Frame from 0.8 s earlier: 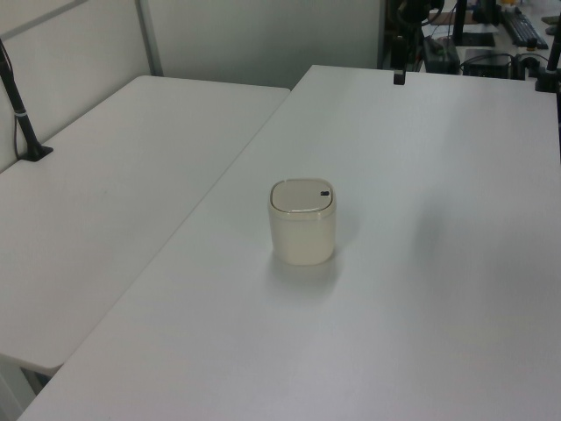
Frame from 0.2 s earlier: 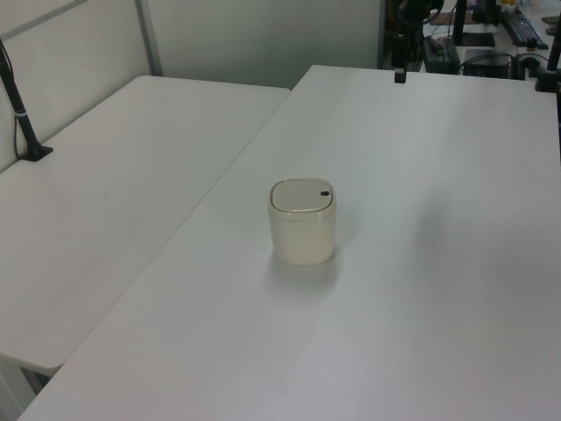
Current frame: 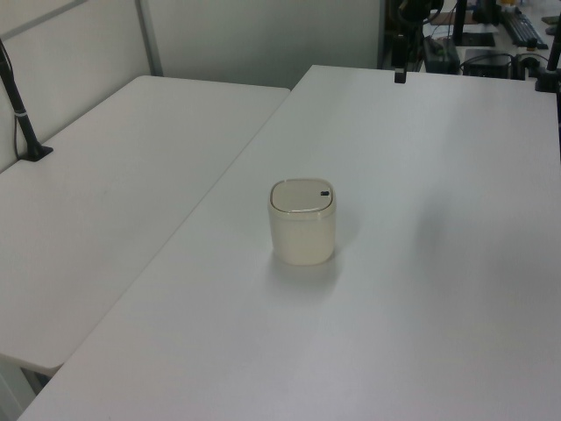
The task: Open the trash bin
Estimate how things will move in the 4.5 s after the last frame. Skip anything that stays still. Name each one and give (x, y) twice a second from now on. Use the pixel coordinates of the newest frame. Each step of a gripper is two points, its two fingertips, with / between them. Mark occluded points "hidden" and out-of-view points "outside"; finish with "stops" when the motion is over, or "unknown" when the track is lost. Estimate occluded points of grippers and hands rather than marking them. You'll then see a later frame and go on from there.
cream trash bin lid: (302, 195) (302, 195) (302, 195) (302, 195) (302, 195) (301, 195) (281, 179) (278, 176) stops
gripper: (412, 62)/(401, 82) (408, 74)/(404, 81) (393, 90)/(393, 90) (346, 138)/(346, 139) (319, 181)/(319, 181) (317, 190)/(317, 190) (319, 154)/(319, 155) (371, 98)/(370, 99) (398, 82)/(395, 87) (405, 71)/(393, 89)

